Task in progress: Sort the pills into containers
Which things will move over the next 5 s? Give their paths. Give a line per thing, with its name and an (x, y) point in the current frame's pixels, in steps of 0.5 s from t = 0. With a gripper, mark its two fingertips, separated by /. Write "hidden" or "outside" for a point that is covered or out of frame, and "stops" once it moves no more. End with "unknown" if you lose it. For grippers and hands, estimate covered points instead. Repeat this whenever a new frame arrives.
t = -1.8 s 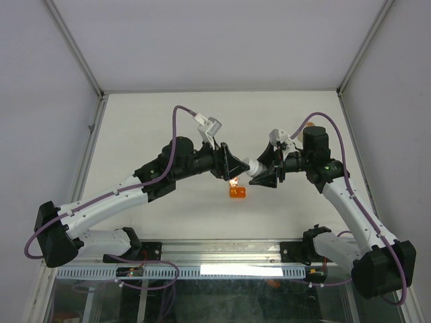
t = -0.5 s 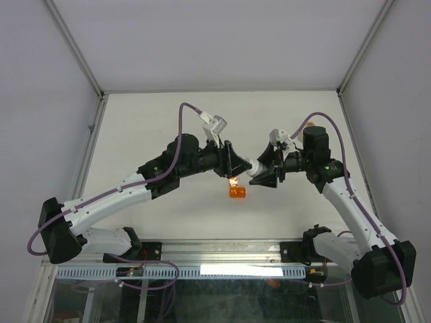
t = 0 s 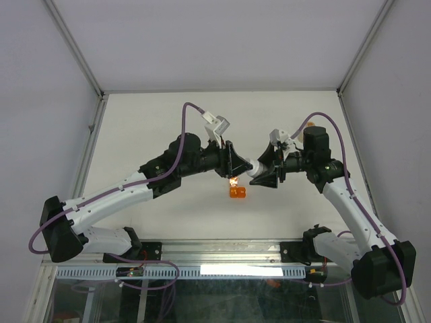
white pill bottle: (258, 170) (261, 170) (260, 169) (260, 168) (260, 170) (261, 168) (263, 164) stops
robot's left gripper: (247, 163)/(252, 166) (249, 162)/(254, 167) (248, 162)/(252, 165) (249, 161)/(254, 165) (252, 164)/(253, 172) (243, 157)/(246, 181) (222, 118)/(234, 131) (224, 97)/(239, 99) (231, 120)/(248, 133) (233, 144)/(241, 152) (247, 152)/(254, 159)
robot's right gripper: (249, 181)/(248, 169) (251, 182)/(249, 170) (251, 180)/(249, 168) (251, 179)/(251, 168) (252, 183)/(251, 171) (252, 180)/(251, 167) (253, 177)/(253, 165) (257, 170)/(259, 159) (258, 171)/(259, 159) (256, 173)/(256, 162) (255, 174)/(255, 162)

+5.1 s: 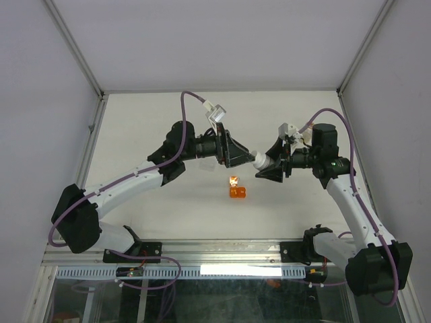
robot's left gripper: (249, 151)/(255, 157) (254, 153)/(258, 157) (255, 153)/(258, 156) (258, 157)/(259, 163) (261, 154)/(258, 171) (253, 153)/(253, 177) (238, 152)/(243, 164) (245, 152)/(254, 159) (252, 155)/(258, 160) (255, 157)/(259, 161) (257, 160)/(256, 170)

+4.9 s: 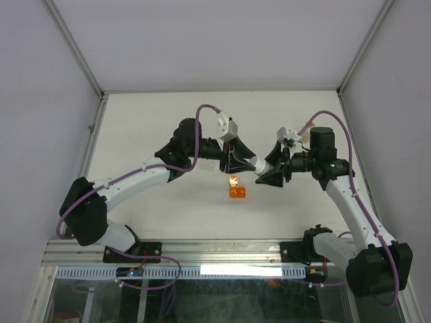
robot's left gripper: (257, 160)/(257, 169) (256, 153)/(253, 180) (239, 152)/(241, 170) (242, 153)/(254, 164) (249, 156)/(257, 163) (253, 157)/(258, 162) (256, 161)/(257, 170) (256, 155)/(254, 184) (239, 154)/(243, 178) (242, 153)/(250, 163) (250, 158)/(255, 163)

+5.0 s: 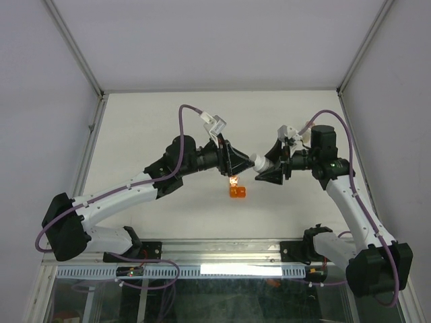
robot's left gripper: (249, 158)/(255, 163) (250, 157)/(254, 160) (256, 154)/(258, 156) (242, 146)/(257, 159) (247, 154)/(258, 163) (251, 155)/(260, 162) (255, 157)/(259, 162) (260, 161)/(259, 170) (255, 157)/(253, 181) (229, 146)/(232, 167) (223, 151)/(227, 166)

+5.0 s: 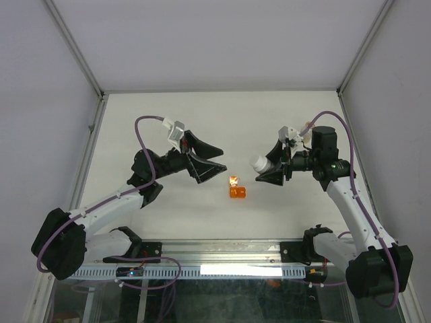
robot's left gripper: (223, 151)/(226, 166) (228, 155)/(239, 168) (239, 146)/(252, 155) (253, 156)/(262, 163) (256, 157)/(262, 161) (260, 160)/(259, 170) (248, 151)/(250, 175) (238, 146)/(246, 160) (245, 145)/(260, 156) (254, 154)/(262, 161) (257, 158)/(262, 163)

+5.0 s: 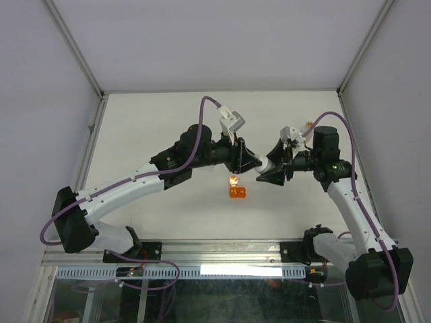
robot's left gripper: (257, 158)/(262, 163) (258, 163)/(257, 173) (246, 147)/(249, 177) (244, 150)/(255, 163) (246, 154)/(259, 164) (254, 158)/(260, 163) (258, 163)/(259, 172) (247, 155)/(247, 183) (244, 152)/(254, 167) (251, 155)/(261, 165) (257, 162)/(260, 168)

